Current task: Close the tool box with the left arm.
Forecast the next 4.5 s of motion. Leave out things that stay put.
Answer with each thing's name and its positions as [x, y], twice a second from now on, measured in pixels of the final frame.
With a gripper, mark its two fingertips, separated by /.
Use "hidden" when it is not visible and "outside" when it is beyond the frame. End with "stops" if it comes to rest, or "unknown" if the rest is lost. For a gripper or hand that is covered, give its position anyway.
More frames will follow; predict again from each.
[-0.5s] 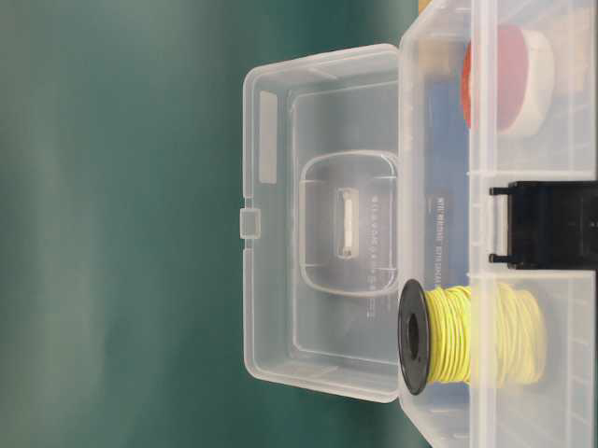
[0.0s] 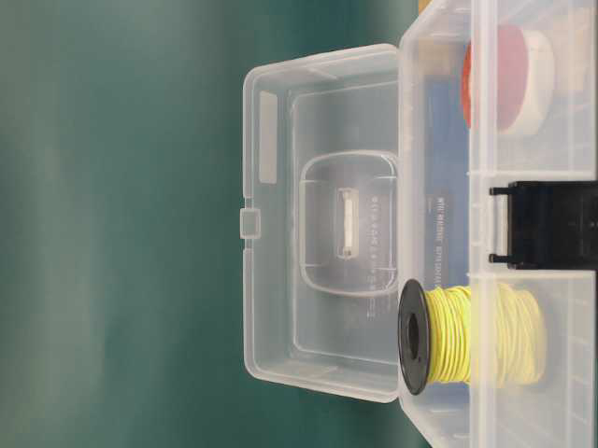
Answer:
translucent plastic toolbox lid: [322, 223] [322, 223] [322, 223] [318, 223] [310, 223] [302, 223] [311, 223] [399, 223] stops
black robot gripper: outside outside [240, 268]/[244, 272] [234, 271]/[238, 275] [224, 276]/[229, 281] [214, 281]/[220, 287] [217, 349]/[223, 359] [186, 412]/[194, 424] outside outside

